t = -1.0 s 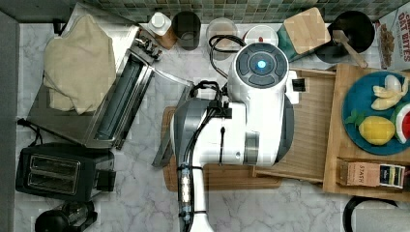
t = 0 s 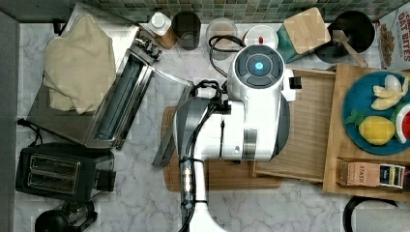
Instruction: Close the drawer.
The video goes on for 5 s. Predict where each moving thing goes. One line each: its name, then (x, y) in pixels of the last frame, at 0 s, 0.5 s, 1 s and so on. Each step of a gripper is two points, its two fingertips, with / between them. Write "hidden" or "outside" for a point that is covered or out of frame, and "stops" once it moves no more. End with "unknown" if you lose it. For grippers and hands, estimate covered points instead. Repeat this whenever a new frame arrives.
wooden drawer: (297, 123) (297, 123) (297, 123) (298, 123) (299, 123) (300, 123) (311, 124) (331, 126) (351, 128) (354, 128) (354, 128)
gripper: (246, 106)/(241, 103) (240, 104)/(235, 101) (236, 100)/(231, 98) (234, 110)/(229, 108) (239, 115)/(234, 114) (241, 114)/(236, 113) (250, 115)/(245, 114) (278, 120)/(273, 119) (304, 125)/(299, 123) (309, 126)/(304, 124) (310, 126)/(305, 125)

